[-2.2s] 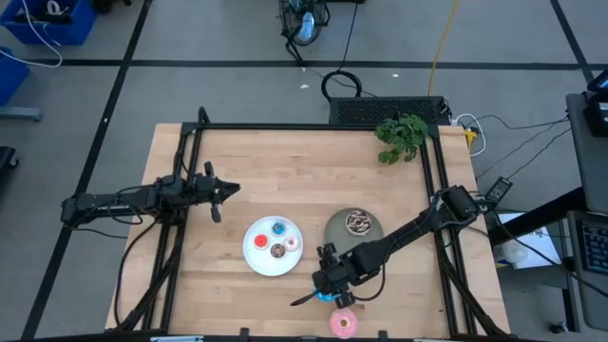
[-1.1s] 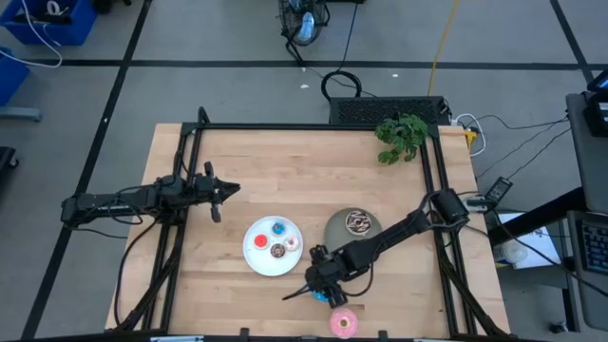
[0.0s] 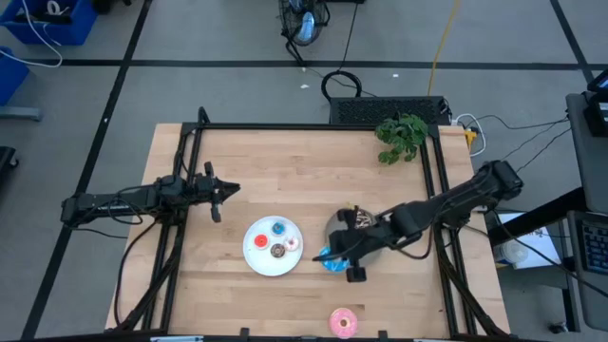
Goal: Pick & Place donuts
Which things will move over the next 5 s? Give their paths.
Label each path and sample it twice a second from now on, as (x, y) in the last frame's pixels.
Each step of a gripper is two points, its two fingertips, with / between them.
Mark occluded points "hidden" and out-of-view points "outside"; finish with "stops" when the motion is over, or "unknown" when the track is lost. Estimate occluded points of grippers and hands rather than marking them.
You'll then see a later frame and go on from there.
blue frosted donut: (333, 257) (340, 244) (342, 243) stops
robot's right gripper: (327, 251)/(327, 251) (335, 235)/(335, 234) (335, 237)/(335, 237) (338, 239)/(339, 234) (339, 235)/(341, 221) (346, 254)/(343, 238) (343, 307)/(340, 287) (347, 335)/(343, 315) (341, 337)/(337, 317) (338, 340)/(334, 321) (341, 324)/(337, 305)

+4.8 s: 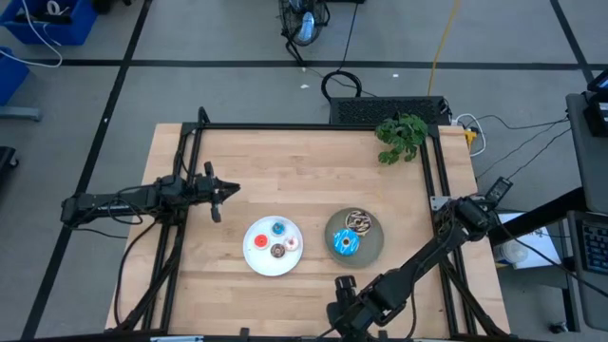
pink frosted donut: hidden (343, 323) (343, 323) (342, 321) (339, 292) (375, 241) hidden hidden (369, 247) stops
robot's right gripper: (341, 331)/(337, 312) (342, 323)/(338, 305) (343, 322)/(340, 304) (341, 317)/(339, 304) (339, 286)/(338, 285) (379, 235)/(379, 235) (375, 238)/(375, 238) (372, 240)/(373, 240) (369, 245)/(371, 237) (364, 247)/(367, 232) (358, 221)/(359, 216)

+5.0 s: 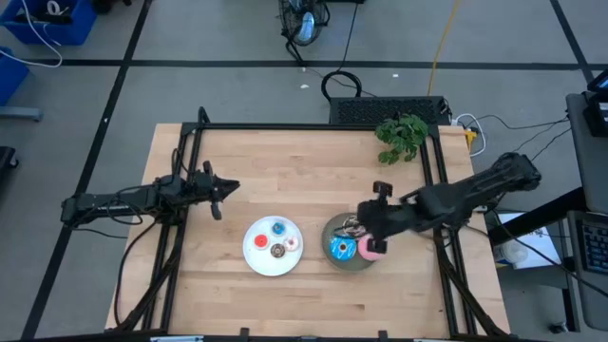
robot's right gripper: (358, 221)/(359, 216) (380, 195)/(380, 195) (398, 192)/(398, 192) (392, 195)/(392, 195) (385, 197)/(385, 197) stops

